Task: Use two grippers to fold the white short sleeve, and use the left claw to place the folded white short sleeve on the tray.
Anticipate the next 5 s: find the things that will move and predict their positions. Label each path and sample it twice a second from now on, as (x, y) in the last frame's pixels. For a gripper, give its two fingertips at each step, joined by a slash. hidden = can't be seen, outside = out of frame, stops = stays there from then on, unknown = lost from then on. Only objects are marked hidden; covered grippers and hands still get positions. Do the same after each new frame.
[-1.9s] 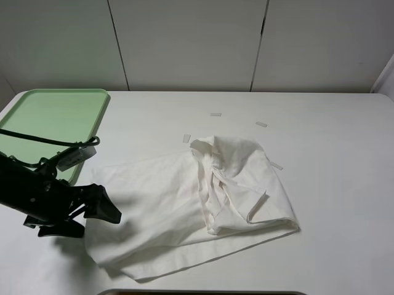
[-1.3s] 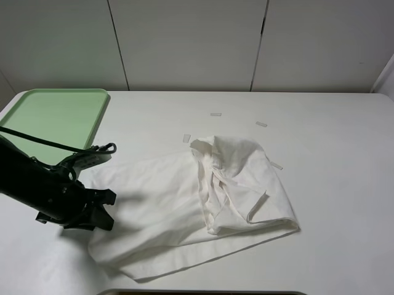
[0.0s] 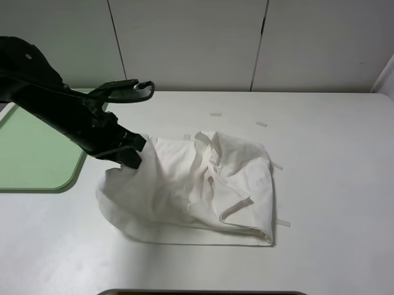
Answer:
white short-sleeve shirt: (191, 190) (211, 186) (228, 184) (236, 183) stops
left gripper: (139, 165)/(135, 168) (193, 157)/(189, 160) (239, 158)/(235, 160) (284, 169)/(279, 172) (313, 169)/(306, 174) (285, 152)/(280, 156) (239, 157)/(236, 160) (185, 173)/(181, 177) (180, 176)/(174, 179) (201, 168)/(168, 171) (214, 169)/(188, 176)

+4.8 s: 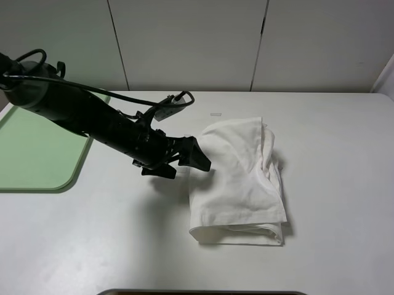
white short-sleeve shirt: (236, 183) (237, 183) (233, 182) (194, 165) (120, 141) (80, 124) (57, 121) (50, 124) (49, 128) stops
left gripper: (209, 168)/(175, 176) (219, 170)/(201, 177) (217, 171)/(210, 176) (179, 152)/(175, 156) (109, 130)/(106, 134) (69, 121)/(66, 125) (48, 115)/(44, 119) (45, 110)/(37, 112) (53, 102)/(41, 105) (76, 73)/(63, 77) (18, 14)/(7, 15)

